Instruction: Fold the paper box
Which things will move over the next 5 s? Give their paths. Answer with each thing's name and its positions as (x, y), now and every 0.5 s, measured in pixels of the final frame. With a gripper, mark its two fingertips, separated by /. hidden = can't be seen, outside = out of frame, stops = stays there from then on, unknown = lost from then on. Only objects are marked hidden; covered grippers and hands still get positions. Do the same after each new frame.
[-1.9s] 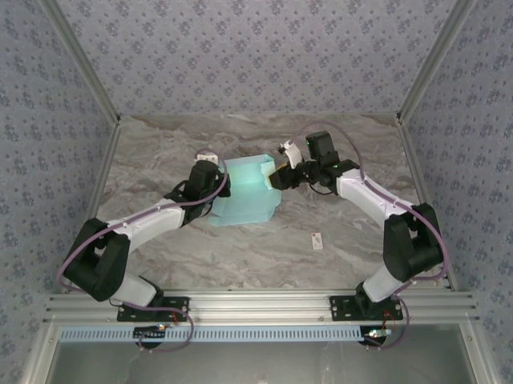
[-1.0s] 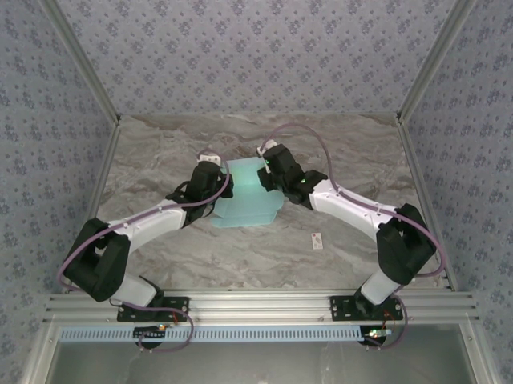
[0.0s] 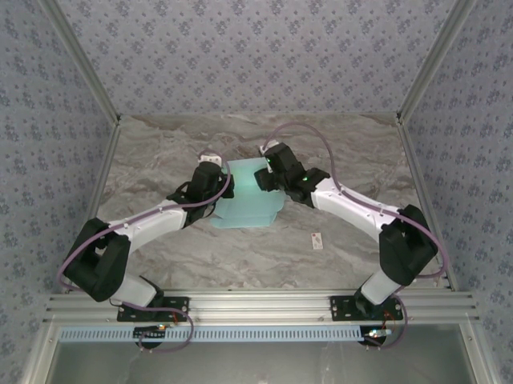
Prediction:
robot's right gripper: (261, 174)/(277, 168) (263, 179)/(287, 168) (290, 180)/(305, 173) (280, 184)/(286, 178) (273, 182)/(279, 177) (268, 180)/(274, 175) (267, 173)/(272, 170) (269, 170)/(273, 168) stops

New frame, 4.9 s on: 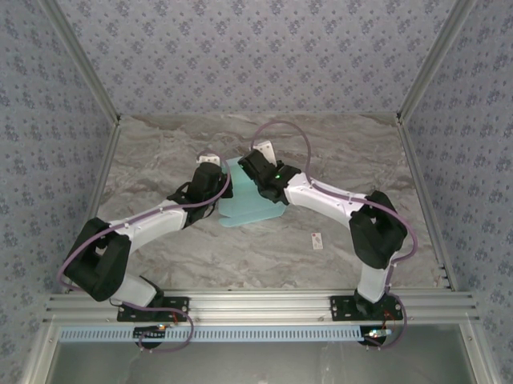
mint green paper box: (250, 190) (252, 190) (251, 190) (249, 195) (247, 201) (245, 206) (244, 207) (243, 209) (243, 209) (244, 210) (248, 208)
robot's left gripper: (226, 178)/(227, 178) (228, 178)/(229, 178) (226, 178)/(227, 178) (227, 180)/(228, 179) (228, 187)/(229, 187) (230, 197)/(232, 198) (231, 196)/(235, 199) (239, 166)/(249, 173) (177, 174)/(191, 173) (193, 220)/(205, 216) (228, 198)/(237, 195)
robot's right gripper: (271, 169)/(277, 167) (274, 167)/(277, 167) (270, 168)/(284, 165) (257, 169)/(277, 164) (265, 168)/(285, 162) (286, 181)/(305, 177) (289, 191)/(309, 189) (274, 198)/(290, 196) (265, 207)/(275, 207) (259, 213)/(271, 214) (280, 196)/(294, 197)

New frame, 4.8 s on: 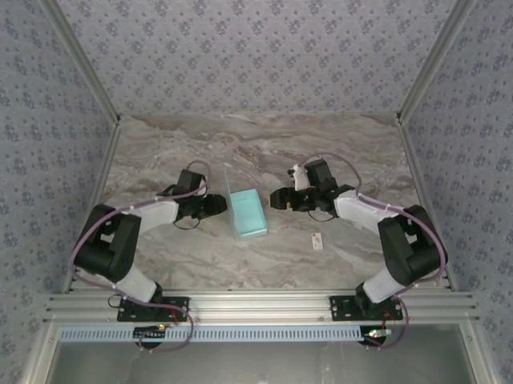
mint green paper box: (245, 210) (251, 206) (251, 206) (251, 206) (250, 200) (248, 199) (249, 198) (254, 195) (260, 191) stops
robot's left gripper: (214, 210)/(224, 206) (234, 181)/(244, 179) (216, 178)/(227, 175) (213, 179)/(224, 176) (213, 181)/(223, 178) (212, 183)/(223, 181) (211, 186)/(222, 183) (211, 188)/(221, 185) (211, 188)/(221, 186) (211, 189)/(221, 187) (208, 192)/(219, 189)
robot's right gripper: (270, 202)/(282, 203) (285, 198)/(299, 197) (270, 196)/(280, 191) (268, 196)/(273, 193) (269, 199)/(271, 197) (270, 197)/(271, 196) (272, 196)/(273, 195) (280, 194)/(281, 194) (289, 194)/(290, 193) (286, 198)/(294, 194) (285, 198)/(300, 192)

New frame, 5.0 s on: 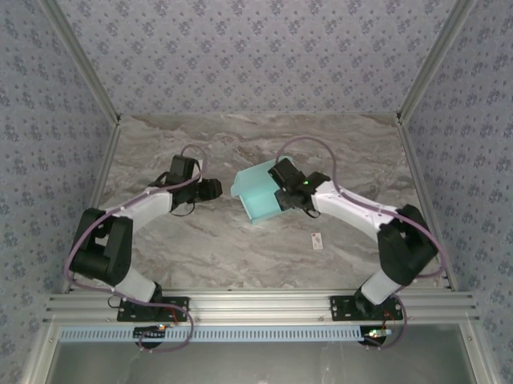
small white printed card: (317, 241) (317, 241) (317, 241) hidden hidden hidden hidden hidden hidden (265, 201) (265, 201)
robot's left gripper: (208, 192)/(219, 189) (206, 194)/(220, 192) (207, 193)/(220, 192) (206, 193)/(220, 192) (205, 194)/(219, 192) (203, 195)/(218, 194) (202, 197)/(217, 195) (201, 197)/(216, 196) (200, 197)/(215, 196) (206, 197)/(222, 199) (216, 192)/(232, 197)
robot's right gripper: (285, 199)/(301, 192) (304, 227)/(323, 224) (307, 239)/(324, 237) (312, 241)/(323, 240) (298, 227)/(308, 225) (271, 200)/(279, 198) (261, 201)/(269, 198) (259, 199)/(269, 195) (261, 198)/(275, 193) (285, 172)/(303, 164) (288, 174)/(303, 165)

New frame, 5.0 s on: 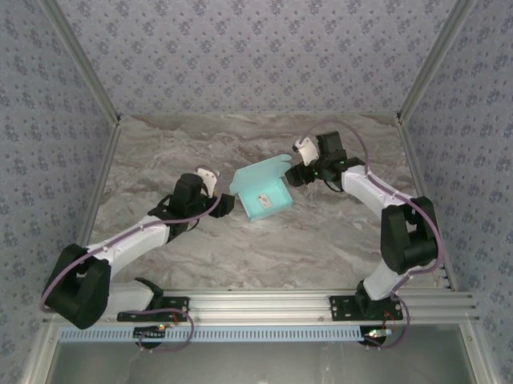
robot's left gripper: (216, 192)/(232, 197) (215, 190)/(231, 195) (203, 189)/(221, 194) (220, 185)/(234, 193) (230, 182)/(234, 185) (234, 183)/(235, 184) (233, 178)/(234, 178) (234, 176)/(234, 176) (237, 177)/(237, 177) stops
robot's right gripper: (288, 174)/(303, 165) (280, 167)/(290, 160) (281, 178)/(287, 173) (283, 176)/(289, 171) (285, 174)/(288, 172) (286, 177)/(287, 176) (284, 177)/(284, 177) stops

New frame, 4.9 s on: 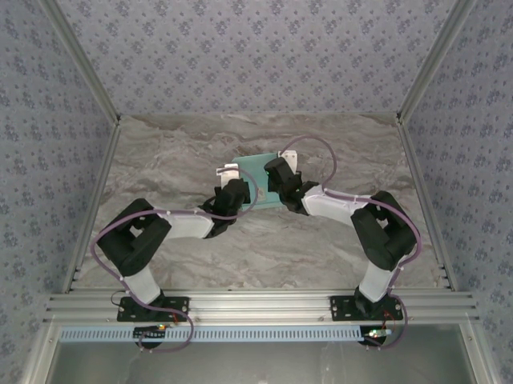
robot's left gripper: (237, 179)/(237, 179) (239, 179)/(239, 179) (240, 180)/(240, 180) (241, 182)/(241, 182) (240, 188)/(240, 188) (231, 185)/(245, 187) (215, 174)/(233, 180) (229, 163)/(240, 170) (238, 165)/(239, 166) (239, 166)/(239, 166) (238, 170)/(238, 170)
robot's right gripper: (281, 173)/(282, 173) (282, 174)/(283, 174) (285, 174)/(285, 174) (286, 177)/(286, 177) (286, 183)/(286, 183) (286, 184)/(287, 184) (287, 184)/(287, 183) (286, 183)/(287, 183) (287, 182)/(287, 182) (288, 181)/(289, 181) (288, 177)/(298, 175)

